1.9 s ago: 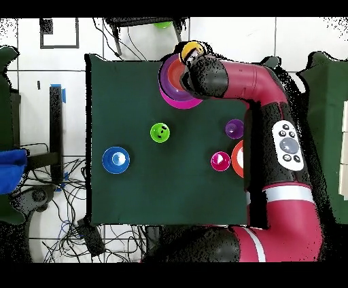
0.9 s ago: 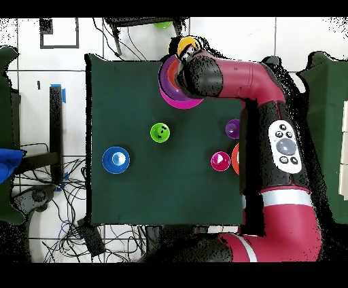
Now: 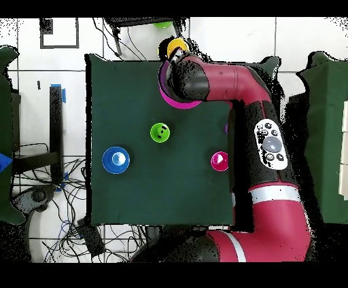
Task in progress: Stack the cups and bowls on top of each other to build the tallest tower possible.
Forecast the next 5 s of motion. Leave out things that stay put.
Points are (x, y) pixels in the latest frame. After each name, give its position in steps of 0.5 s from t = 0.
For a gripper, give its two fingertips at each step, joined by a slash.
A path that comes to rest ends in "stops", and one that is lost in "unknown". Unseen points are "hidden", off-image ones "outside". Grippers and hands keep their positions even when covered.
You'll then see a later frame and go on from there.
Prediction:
yellow cup: (177, 49) (178, 51) (178, 54) (179, 56) (181, 57) (182, 59) (184, 64) (185, 68) (188, 68) (192, 68) (196, 70)
gripper: (187, 54)/(187, 54) (187, 55)/(187, 55) (187, 58)/(187, 58) (188, 60)/(188, 60) (189, 61)/(189, 61) (191, 63)/(191, 63) (194, 68)/(194, 68) (194, 72)/(194, 72) (193, 73)/(195, 75) (192, 72)/(201, 78) (194, 74)/(203, 81)

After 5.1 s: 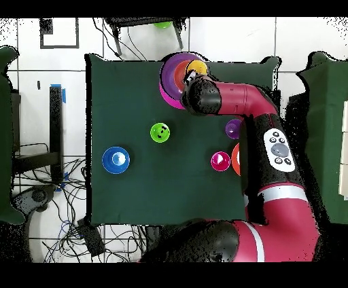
gripper: (194, 74)/(203, 81) (194, 72)/(203, 79) (197, 65)/(206, 72) (199, 60)/(209, 67) (207, 63)/(216, 71) (221, 75)/(229, 83) (222, 90)/(230, 98) (220, 101)/(227, 109) (224, 108)/(231, 115) (227, 109)/(235, 116) (224, 111)/(231, 118)

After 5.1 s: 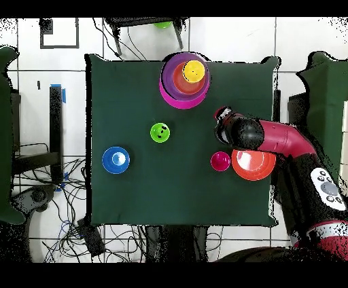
gripper: (223, 112)/(230, 119) (223, 110)/(230, 117) (227, 109)/(234, 116) (227, 108)/(234, 116) (229, 109)/(236, 116) (231, 108)/(239, 116) (230, 111)/(237, 118) (226, 118)/(233, 125) (222, 126)/(226, 129) (228, 127)/(228, 127) (233, 124)/(233, 124)

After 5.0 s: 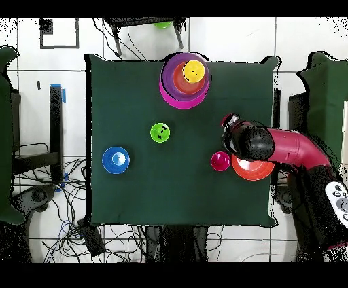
purple cup: hidden hidden hidden hidden hidden hidden (185, 39) (192, 42) (205, 39) (209, 36) (209, 36)
gripper: (235, 120)/(235, 120) (233, 106)/(233, 106) (217, 82)/(217, 82) (202, 57)/(202, 57) (191, 35)/(191, 35) (182, 14)/(182, 14) (176, 17)/(176, 17) (185, 27)/(185, 27) (198, 22)/(198, 22) (205, 19)/(205, 19) (201, 23)/(201, 23)

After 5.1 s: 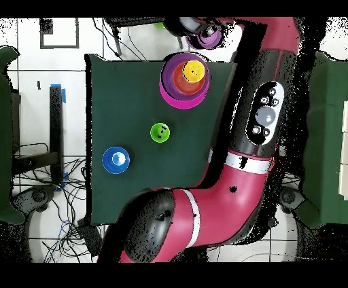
purple cup: (209, 36) (203, 39) (198, 43) (199, 45) (197, 47) (194, 51) (194, 54) (198, 53) (202, 52) (202, 53) (201, 55)
gripper: (201, 23)/(201, 23) (195, 24)/(195, 24) (191, 31)/(191, 31) (192, 33)/(192, 33) (191, 34)/(191, 34) (186, 41)/(186, 41) (187, 43)/(187, 43) (191, 42)/(191, 42) (195, 40)/(195, 40) (196, 41)/(196, 41) (195, 44)/(195, 44)

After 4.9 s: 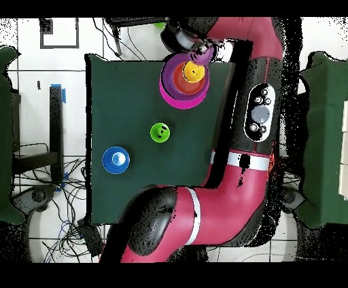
purple cup: (201, 54) (201, 58) (202, 60) (201, 61) (200, 62) (198, 62) (197, 61) (197, 60) (198, 64) (197, 67) (195, 68)
gripper: (195, 43)/(195, 43) (195, 47)/(195, 47) (196, 49)/(196, 49) (196, 51)/(196, 51) (194, 52)/(194, 52) (192, 52)/(192, 52) (191, 50)/(191, 50) (191, 49)/(191, 49) (192, 53)/(192, 53) (192, 56)/(192, 56) (189, 58)/(189, 58)

